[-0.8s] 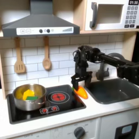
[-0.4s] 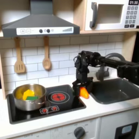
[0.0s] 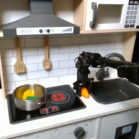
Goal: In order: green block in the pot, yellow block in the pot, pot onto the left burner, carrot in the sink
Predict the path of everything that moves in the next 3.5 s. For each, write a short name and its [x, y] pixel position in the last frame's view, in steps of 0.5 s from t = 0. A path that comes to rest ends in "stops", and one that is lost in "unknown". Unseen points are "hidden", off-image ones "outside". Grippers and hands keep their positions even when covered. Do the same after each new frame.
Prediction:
orange toy carrot: [84, 91] [97, 86] [104, 87] [108, 94] [108, 99] [107, 99] [106, 99] [106, 99]
gripper: [82, 92] [94, 86] [102, 88] [106, 96] [106, 101] [107, 99] [108, 93] [105, 83]

